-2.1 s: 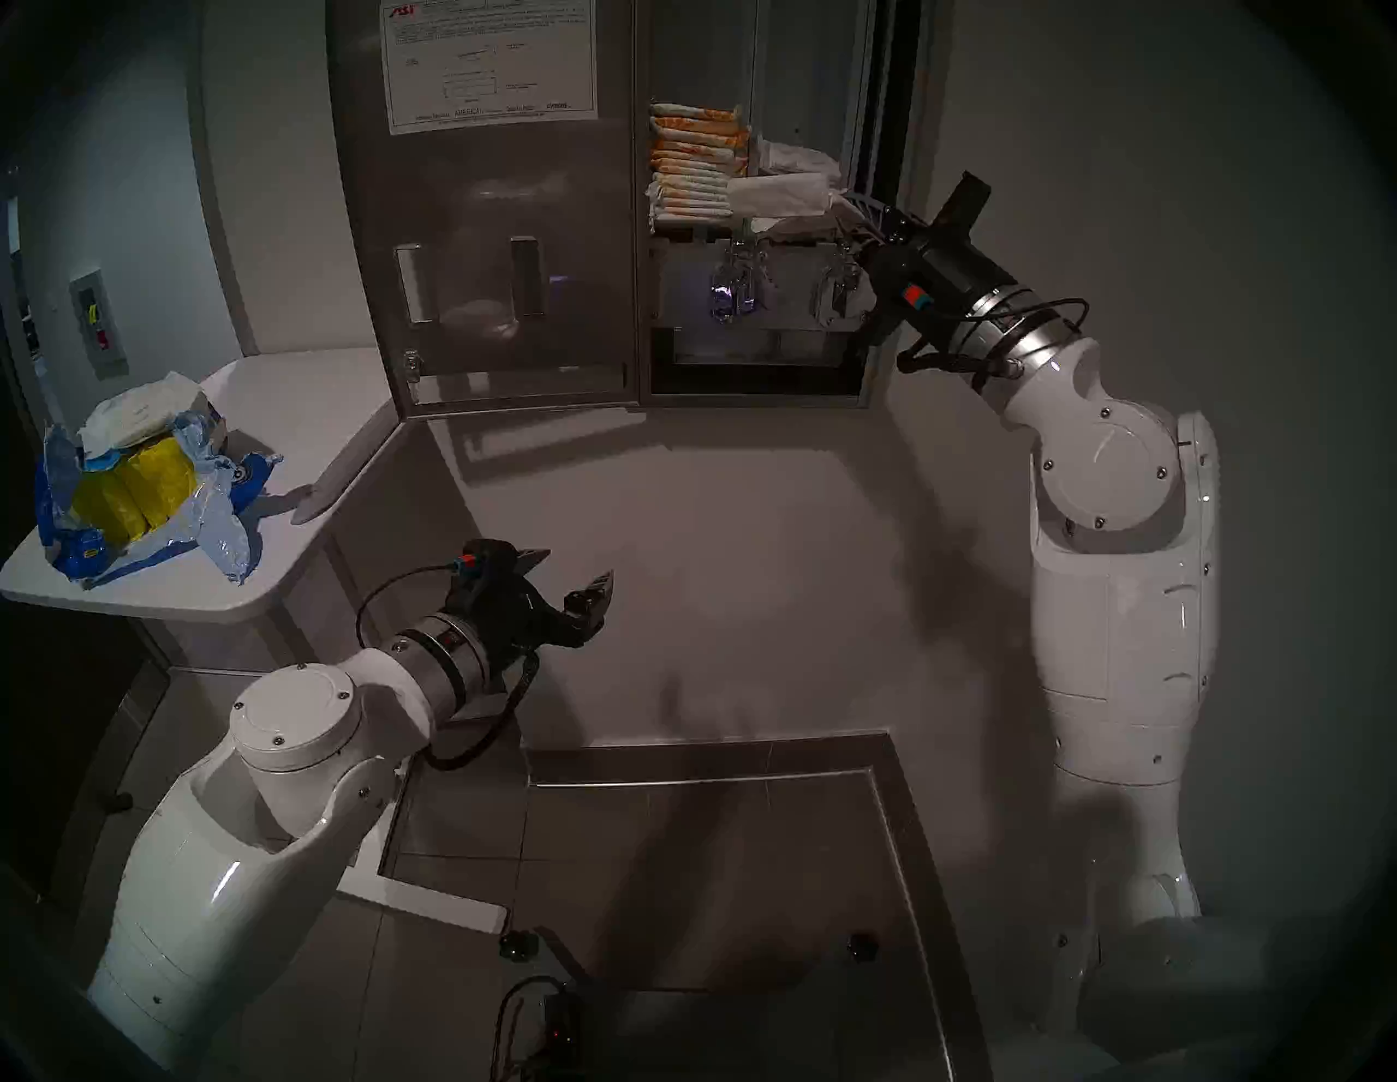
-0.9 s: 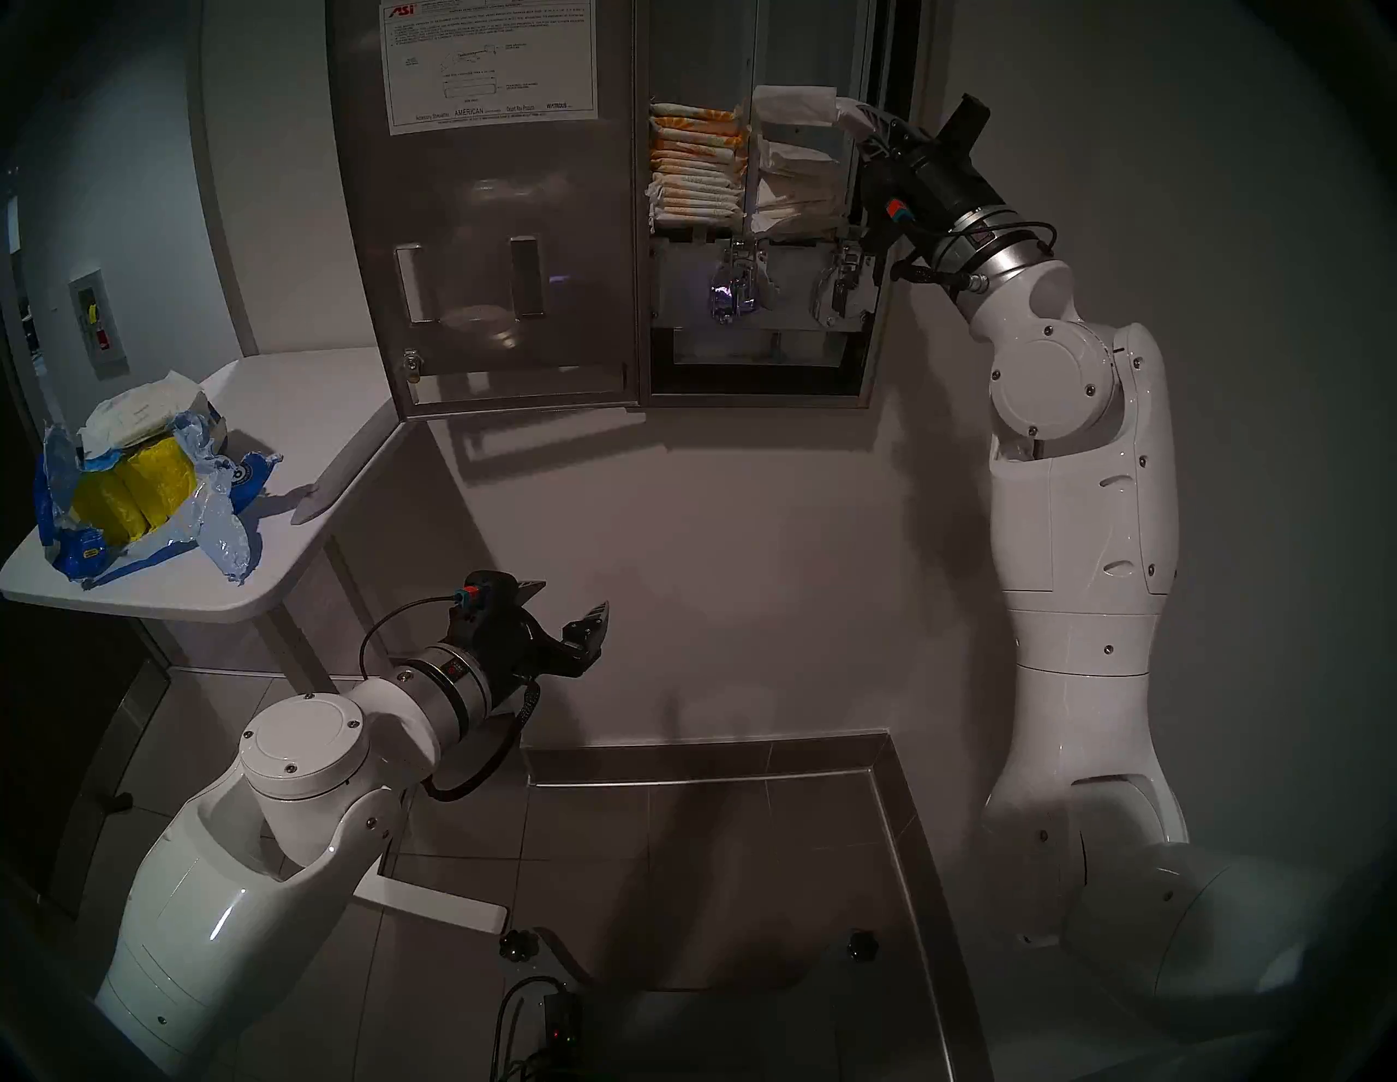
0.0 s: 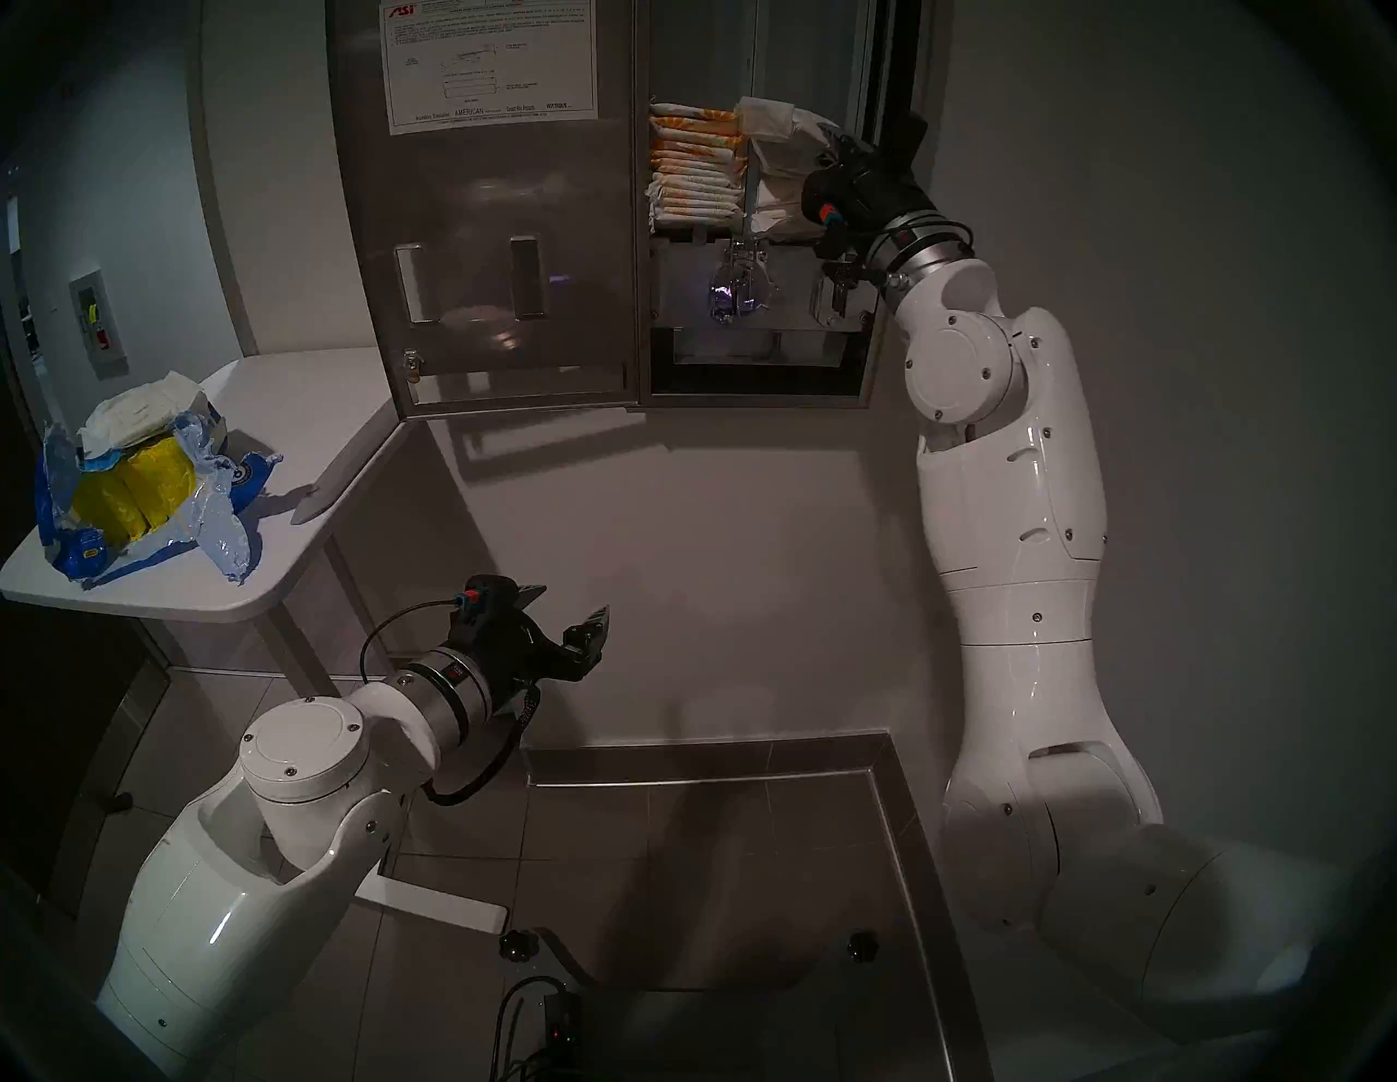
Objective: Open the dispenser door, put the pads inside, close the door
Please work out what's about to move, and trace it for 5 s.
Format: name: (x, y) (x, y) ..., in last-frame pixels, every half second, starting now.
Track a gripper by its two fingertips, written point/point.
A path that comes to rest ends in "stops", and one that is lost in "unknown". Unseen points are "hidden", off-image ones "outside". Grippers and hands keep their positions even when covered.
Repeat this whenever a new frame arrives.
white wrapped pad: (784, 122) (784, 118) (806, 98) (801, 109) (803, 115) (804, 120) (806, 125) stops
robot's right gripper: (841, 146)/(840, 148) (837, 130)/(835, 132) (878, 127)/(877, 129) (861, 134)/(860, 136) (824, 146)/(823, 148) (834, 138)/(833, 140) (847, 141)/(846, 143) (832, 148)/(831, 150) (818, 138)/(817, 140) (825, 143)/(824, 145) (827, 148)/(827, 150)

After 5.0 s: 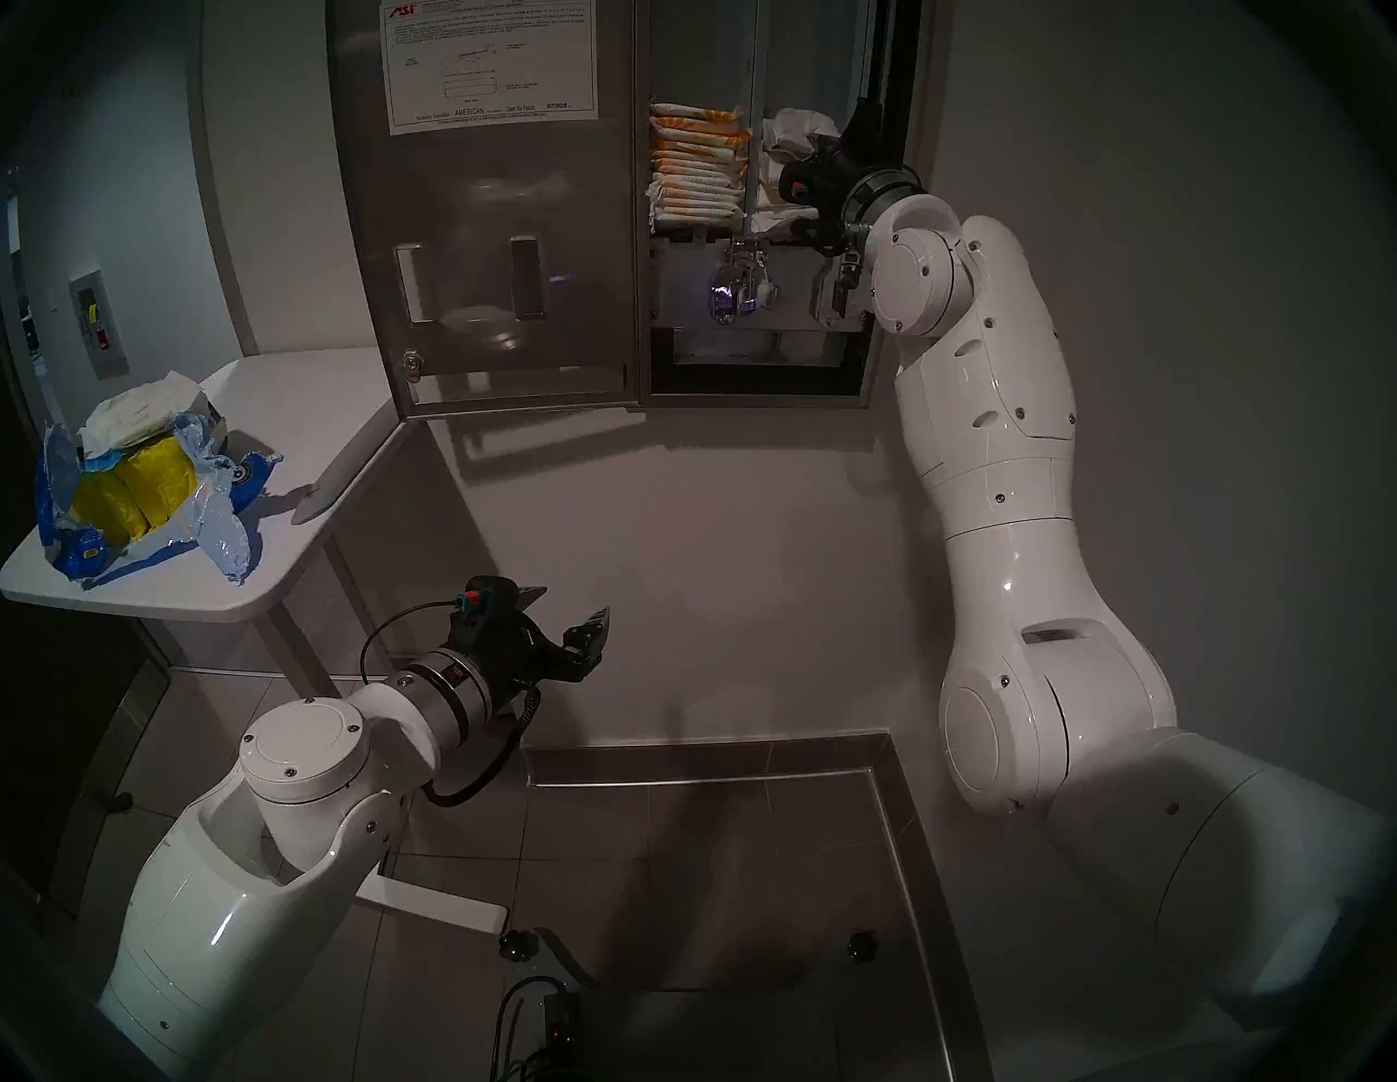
robot's right gripper: (827, 148)/(827, 150) (824, 144)/(824, 146) (828, 150)/(827, 152) (845, 132)/(839, 153) (852, 110)/(832, 176) (855, 117)/(831, 184) (872, 137)/(845, 206) (906, 134)/(872, 209) (967, 107)/(919, 178) (1018, 157)/(1017, 158) (1062, 229)/(1060, 230)

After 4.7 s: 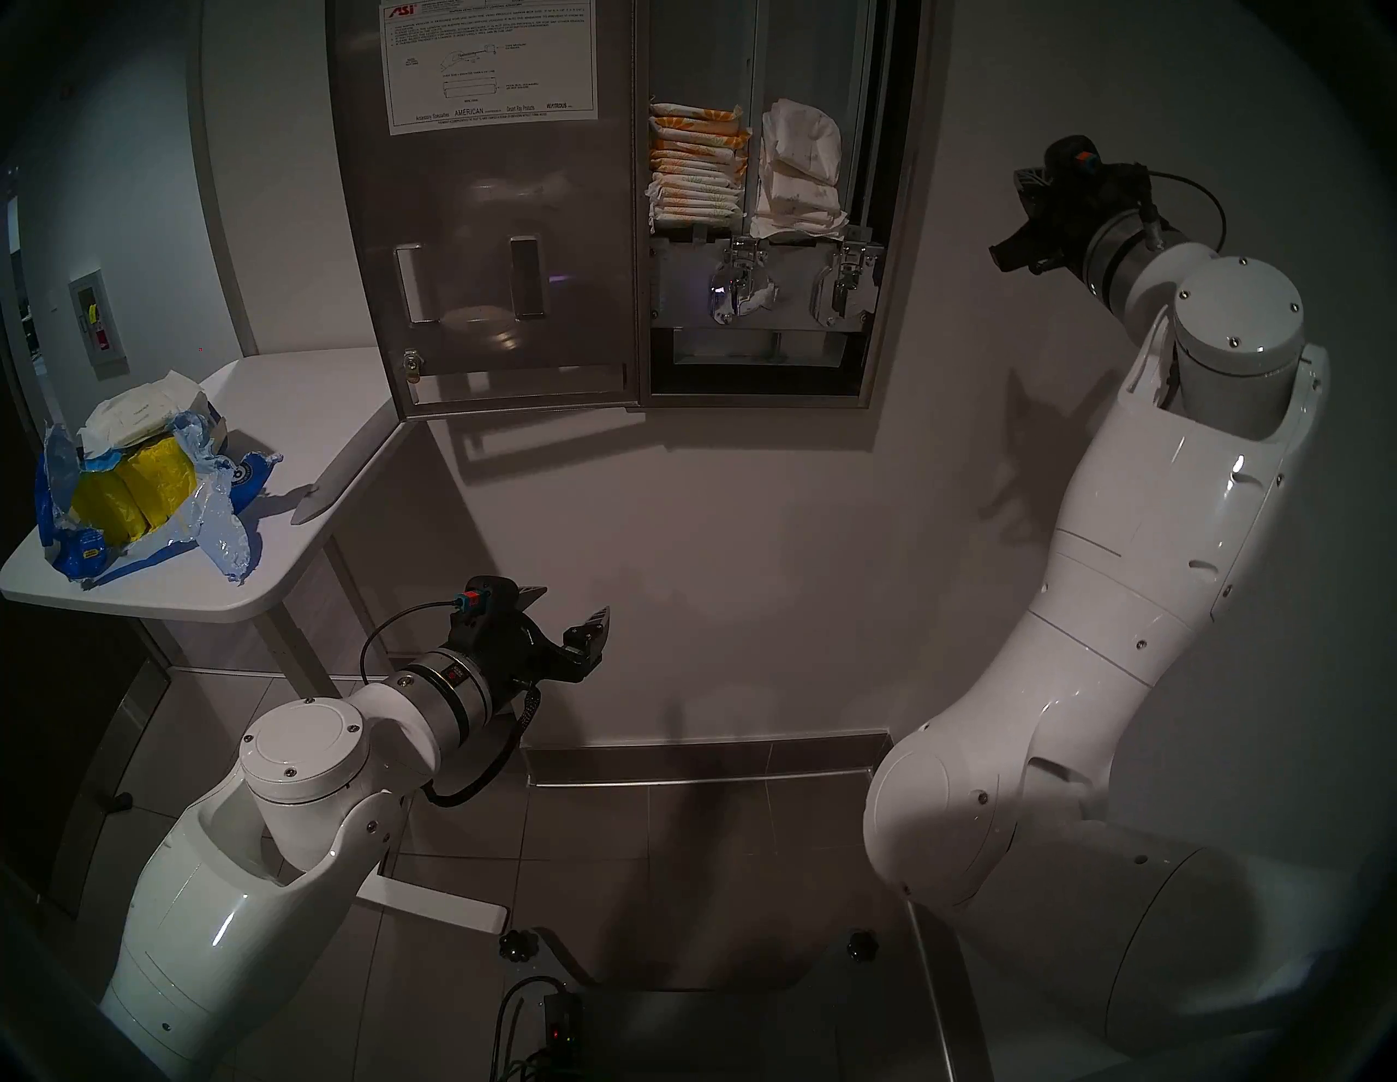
robot's left gripper: (524, 602)/(586, 623) (523, 602)/(586, 623) (523, 601)/(586, 623) (523, 601)/(586, 623) (523, 601)/(586, 623) (522, 600)/(585, 621) (493, 531)/(559, 559) (424, 441)/(494, 471) (303, 372)/(373, 393) (264, 354)/(329, 370) (304, 379)/(307, 380)
robot's right gripper: (1048, 187)/(1046, 188) (1065, 255)/(1062, 256) (1049, 314)/(1047, 314) (1054, 346)/(1043, 348) (1081, 347)/(1021, 359) stops

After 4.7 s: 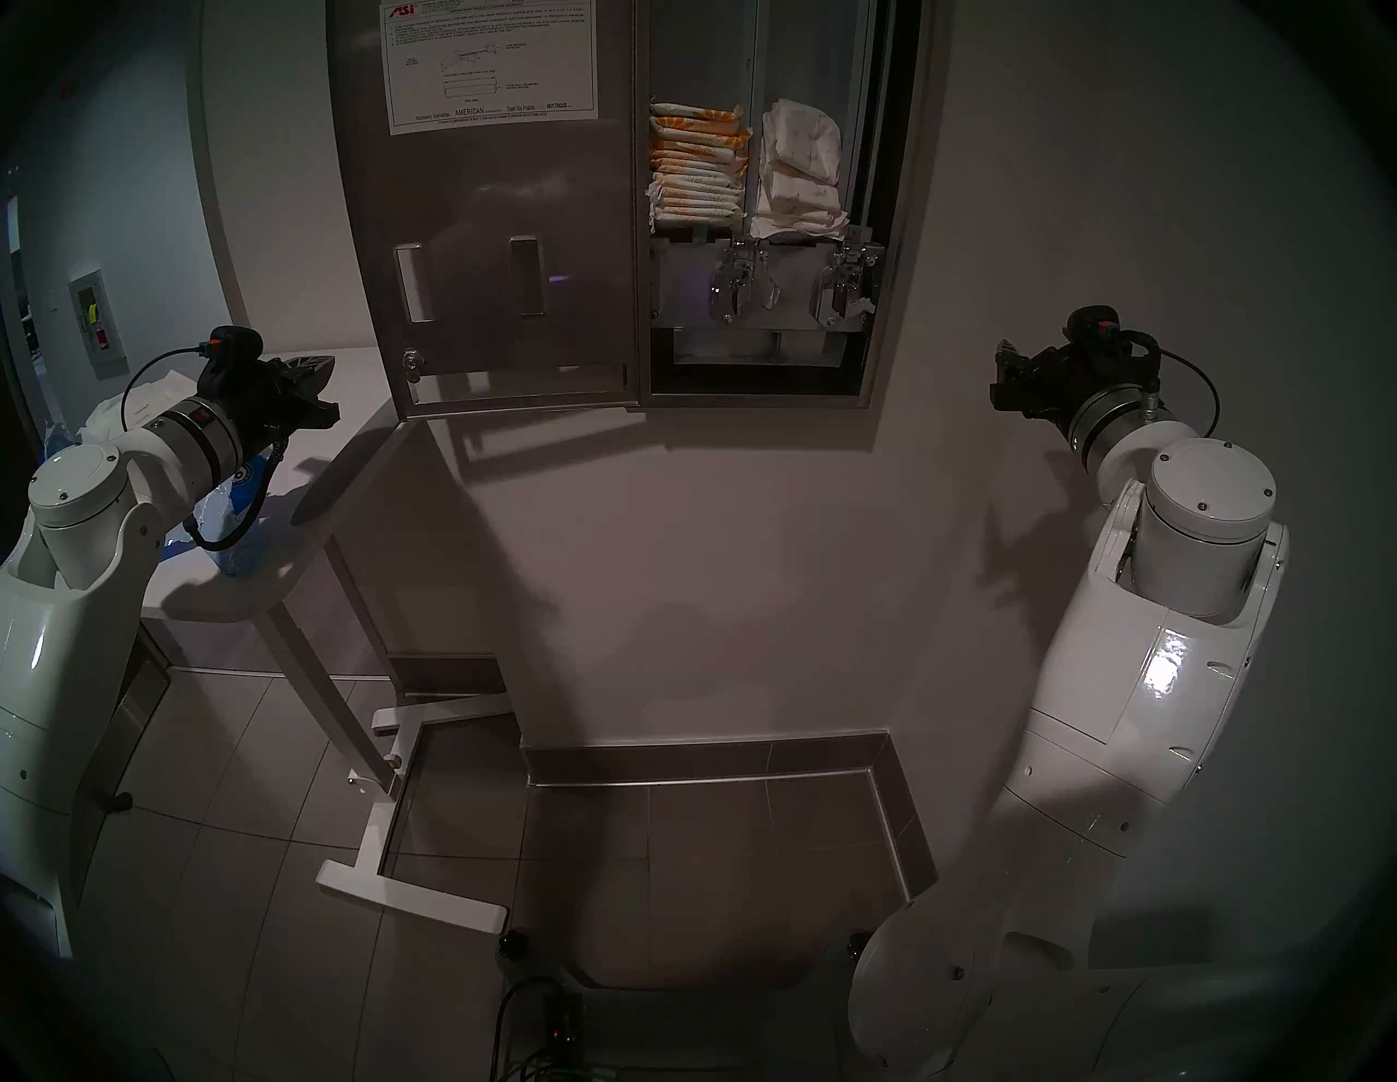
robot's left gripper: (301, 368)/(308, 370) (304, 378)/(306, 379) (312, 356)/(314, 356) (325, 338)/(327, 339) (344, 323)/(347, 323) (355, 319)/(357, 320) (358, 322)/(360, 323) (361, 325)/(364, 326) (374, 371)/(376, 372) stops

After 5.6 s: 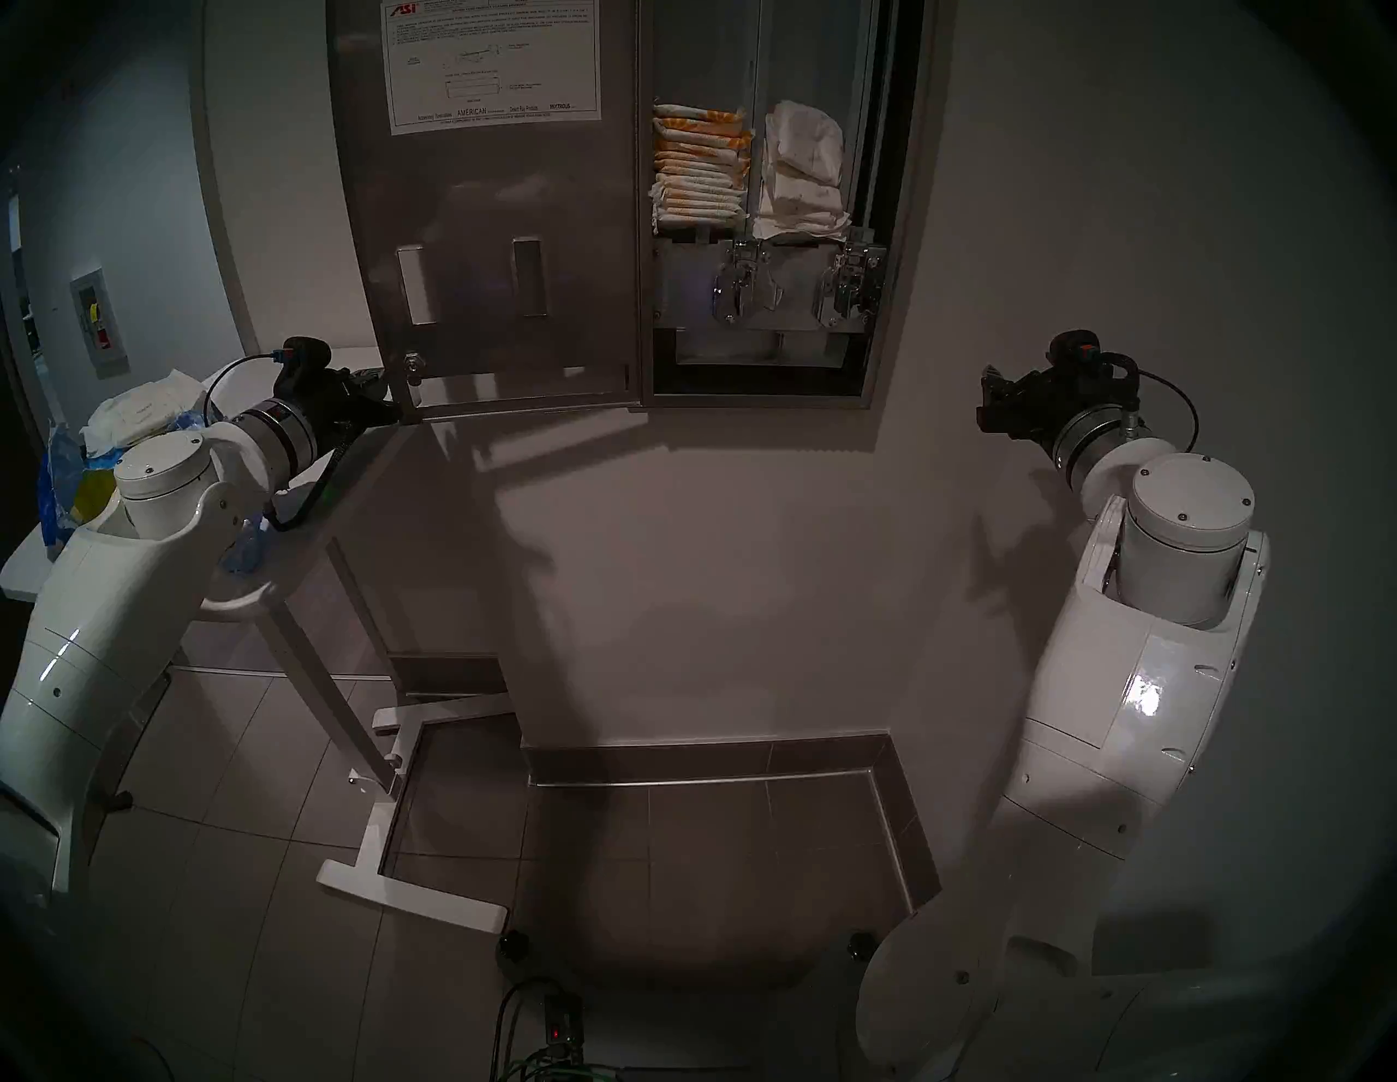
robot's left gripper: (373, 379)/(375, 380) (379, 378)/(384, 378) (410, 376)/(463, 388) (414, 379)/(464, 392) (415, 381)/(464, 392) (409, 382)/(450, 391) (412, 384)/(444, 393) (413, 386)/(443, 396) (414, 391)/(445, 403) (416, 395)/(446, 410) (424, 400)/(470, 426)

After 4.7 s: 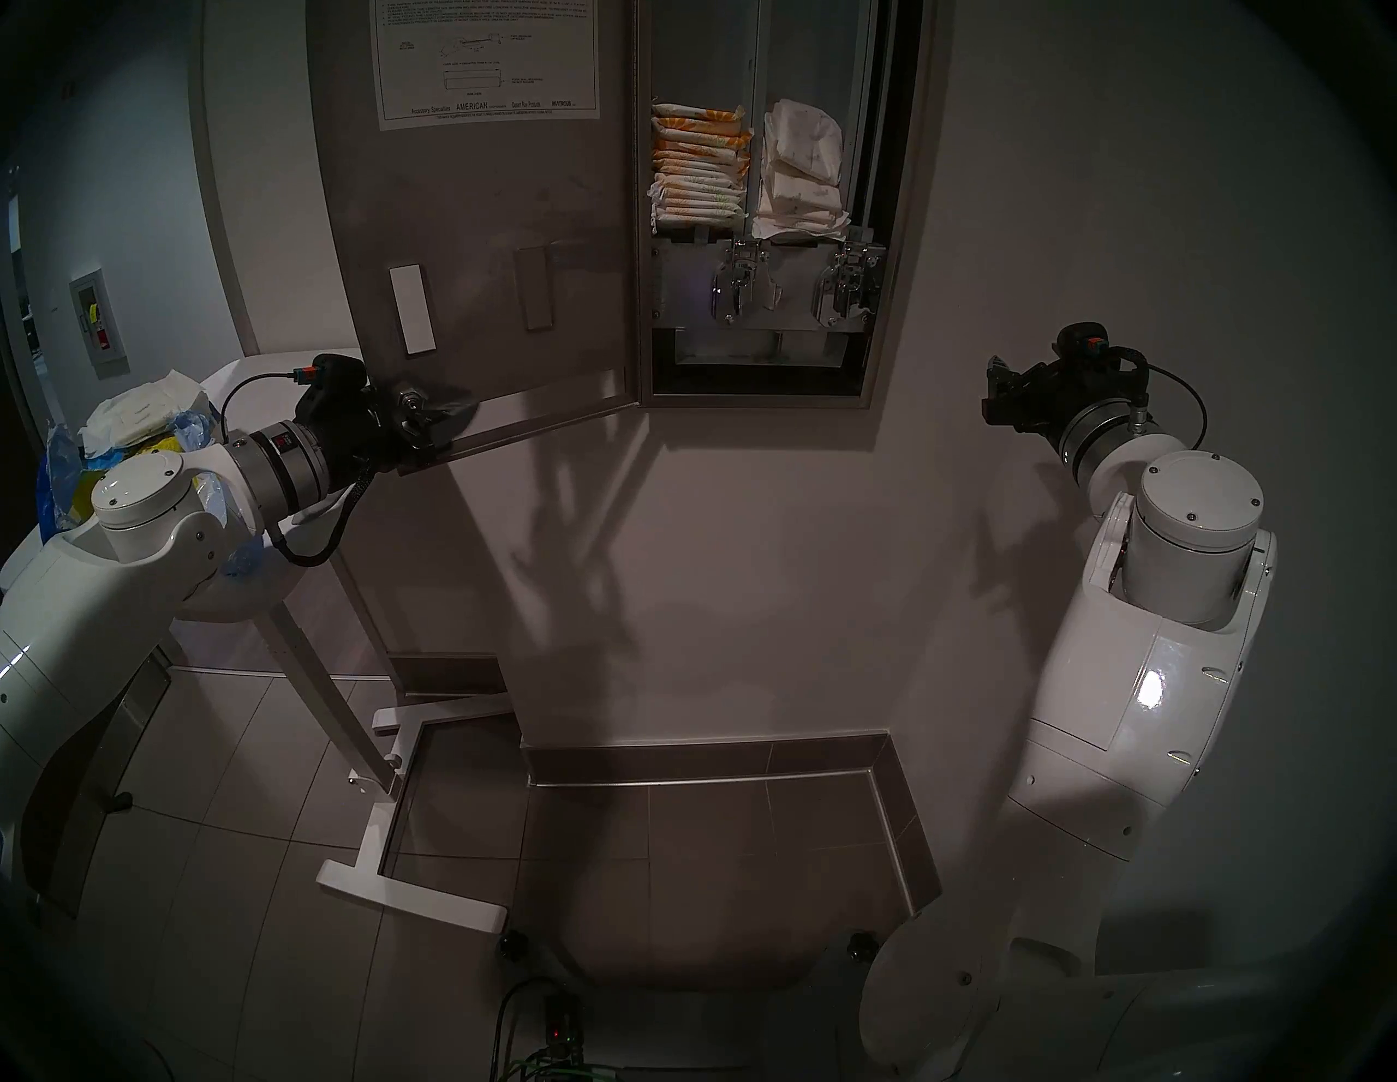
stainless steel dispenser door: (493, 203) (496, 205) (497, 206) (498, 207) (503, 209) (547, 218) (691, 227) (783, 195) stops
robot's left gripper: (424, 399)/(453, 414) (426, 402)/(471, 429) (430, 407)/(475, 437) (434, 409)/(480, 438) (436, 412)/(483, 440) (493, 447)/(536, 483) (635, 611)/(662, 680) (752, 824)/(748, 977) (774, 907)/outside (761, 920)/outside (738, 837)/(716, 1013)
robot's right gripper: (1073, 360)/(1013, 372) (1072, 361)/(1012, 373) (1067, 368)/(1008, 380) (1060, 378)/(1002, 390) (1054, 386)/(997, 398) (1051, 389)/(994, 401) (1052, 388)/(995, 401) (1058, 382)/(1000, 395) (1066, 371)/(1008, 383) stops

